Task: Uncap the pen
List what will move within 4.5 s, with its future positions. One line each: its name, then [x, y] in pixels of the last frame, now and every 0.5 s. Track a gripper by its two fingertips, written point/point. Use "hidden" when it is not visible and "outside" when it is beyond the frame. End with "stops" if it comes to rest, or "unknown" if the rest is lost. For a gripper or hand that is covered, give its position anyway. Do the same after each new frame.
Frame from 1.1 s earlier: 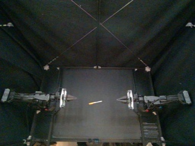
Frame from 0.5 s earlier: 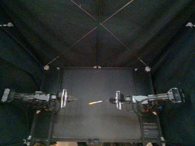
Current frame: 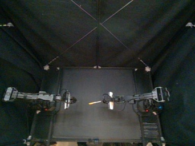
white pen body: [97, 102] [97, 102] [97, 102] [97, 102] [97, 101] [93, 99] [92, 99] [90, 99] [91, 99] [93, 100]
orange pen cap: [91, 104] [91, 104] [91, 104] [91, 103] [91, 101] [87, 99] [86, 99] [84, 99] [83, 98] [79, 98]
robot's left gripper: [78, 100]/[78, 103] [79, 98]/[79, 105] [81, 99]/[81, 107] [82, 99]/[81, 107] [82, 99]/[82, 106] [83, 97]/[83, 105] [84, 96]/[84, 103] [84, 97]/[84, 102] [82, 97]/[82, 100] [79, 97]/[79, 101]
robot's right gripper: [104, 104]/[104, 104] [102, 107]/[102, 101] [102, 105]/[102, 99] [102, 106]/[102, 101] [101, 105]/[101, 102] [97, 103]/[98, 100] [95, 104]/[95, 101] [95, 104]/[95, 101] [96, 104]/[96, 101] [98, 104]/[98, 101]

